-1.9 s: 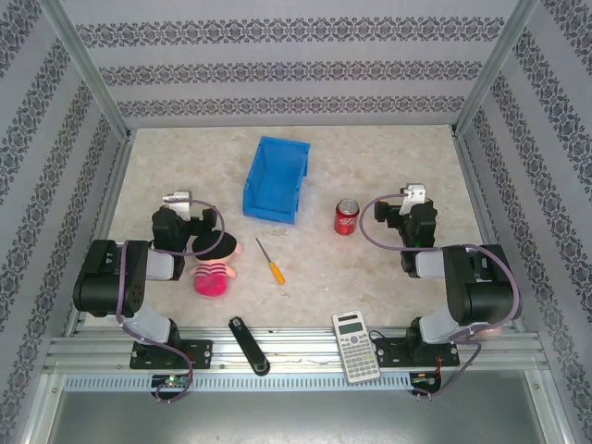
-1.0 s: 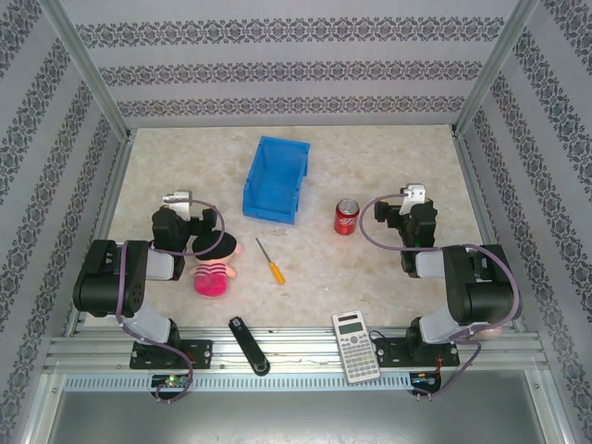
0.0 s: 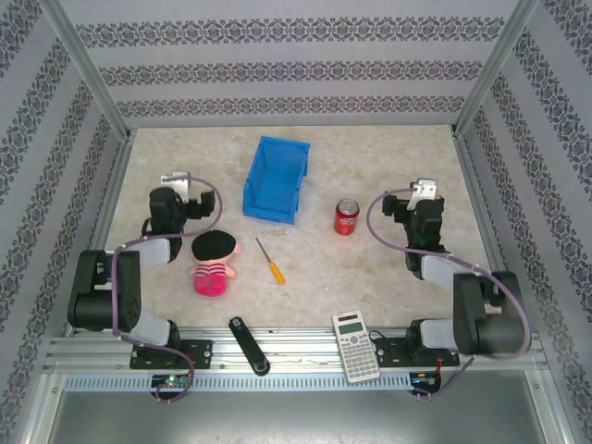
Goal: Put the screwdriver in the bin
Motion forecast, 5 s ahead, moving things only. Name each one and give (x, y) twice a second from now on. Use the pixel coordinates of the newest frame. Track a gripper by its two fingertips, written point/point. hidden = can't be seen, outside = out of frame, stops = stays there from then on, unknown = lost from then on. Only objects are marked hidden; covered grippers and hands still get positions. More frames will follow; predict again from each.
left gripper: (155, 197)/(197, 199) (138, 189)/(180, 193) (131, 201)/(172, 208) (128, 214)/(168, 224) (129, 217)/(169, 228) (130, 219)/(170, 230) (130, 220)/(170, 232) stops
right gripper: (395, 197)/(440, 198) (390, 200)/(428, 213) (327, 236)/(362, 238) (264, 272)/(297, 260) (263, 274)/(295, 261) (264, 275)/(292, 263) (269, 274)/(285, 266) (273, 271)/(280, 267) (273, 263)/(280, 260) (273, 256)/(280, 253) (274, 223)/(281, 220)

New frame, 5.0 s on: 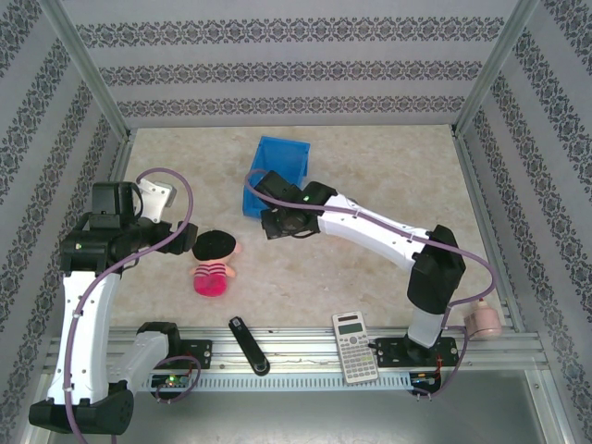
left gripper: (131, 223)/(171, 235) (131, 224)/(171, 236) (131, 224)/(171, 236) (132, 224)/(172, 236) (132, 225)/(172, 237) (132, 224)/(172, 236) (132, 222)/(172, 234) (132, 218)/(171, 228) (137, 208)/(179, 211) (146, 205)/(187, 205) (149, 212)/(189, 208)
right gripper: (274, 223)/(281, 220) (269, 204)/(276, 203) (265, 193)/(272, 193) (264, 195)/(271, 195) (262, 197)/(272, 197) (259, 198)/(276, 199) (258, 181)/(279, 182) (277, 180)/(303, 179) (335, 195)/(370, 194) (391, 199)/(431, 205) (405, 202)/(448, 207)

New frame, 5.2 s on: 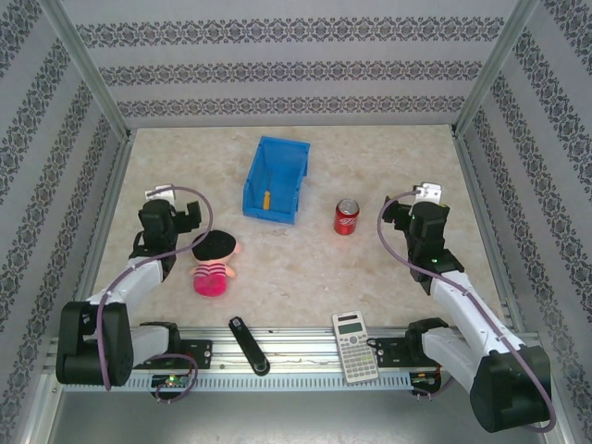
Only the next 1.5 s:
left gripper: (149, 216)/(189, 211) (152, 214)/(193, 210) (156, 212)/(197, 209) (159, 209)/(202, 208)
right gripper: (400, 204)/(444, 206) (395, 204)/(440, 205) (390, 204)/(435, 204) (386, 203)/(431, 203)

